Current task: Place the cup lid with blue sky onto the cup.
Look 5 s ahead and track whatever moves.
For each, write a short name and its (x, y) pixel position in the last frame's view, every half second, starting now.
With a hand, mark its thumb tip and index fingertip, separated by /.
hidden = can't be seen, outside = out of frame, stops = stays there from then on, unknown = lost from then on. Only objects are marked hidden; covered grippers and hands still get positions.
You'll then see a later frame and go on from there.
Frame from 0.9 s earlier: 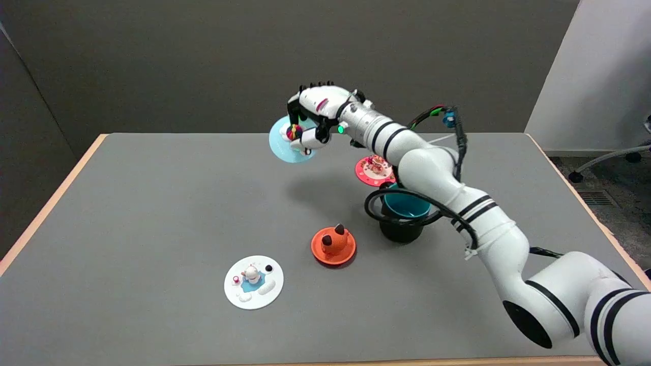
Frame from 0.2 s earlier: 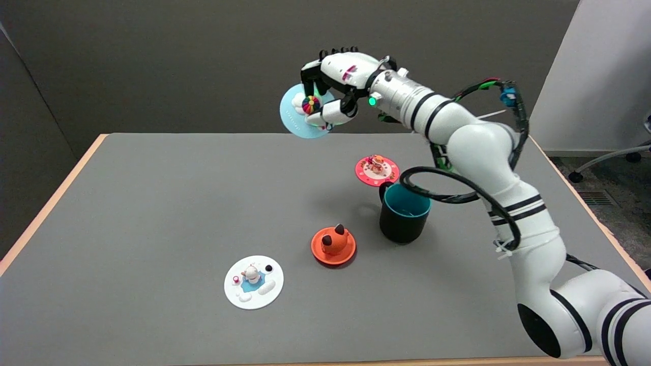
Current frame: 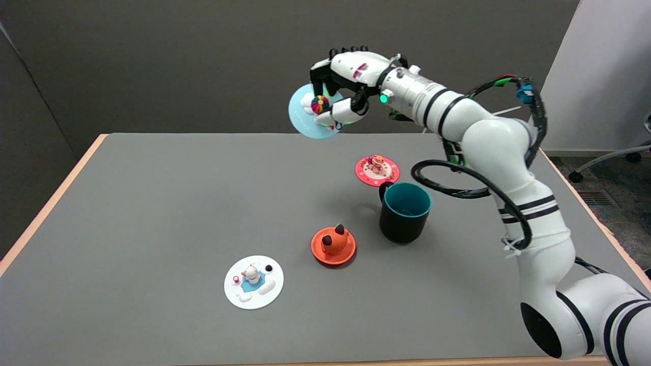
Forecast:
light blue cup lid with rainbow balloon: (315, 111) (346, 130) (380, 154) (399, 170) (410, 179) (409, 188) (411, 197) (411, 199) (410, 198) (406, 194) (404, 193)
white five-fingered robot hand: (317, 119)/(318, 97) (348, 137)/(349, 115) (384, 159)/(382, 137) (401, 174)/(400, 153) (412, 182)/(409, 162) (411, 190)/(407, 170) (413, 198)/(408, 178) (413, 200)/(409, 179) (412, 199)/(408, 179) (408, 196)/(404, 176) (406, 197)/(402, 176)

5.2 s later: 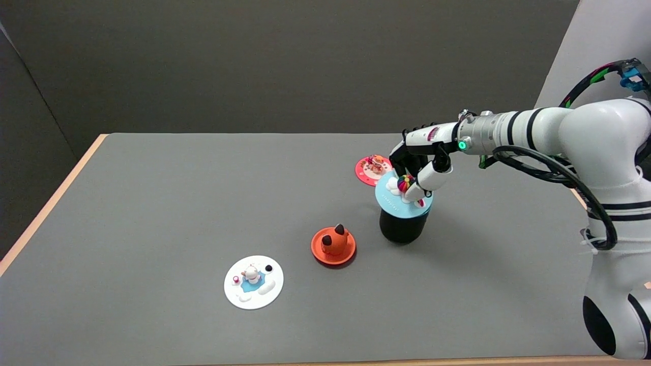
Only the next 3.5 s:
white five-fingered robot hand: (406, 197)/(402, 176) (412, 198)/(407, 178) (419, 196)/(411, 181) (420, 193)/(410, 181) (422, 183)/(406, 172) (414, 161)/(398, 147) (377, 114)/(367, 91) (354, 86)/(356, 42)

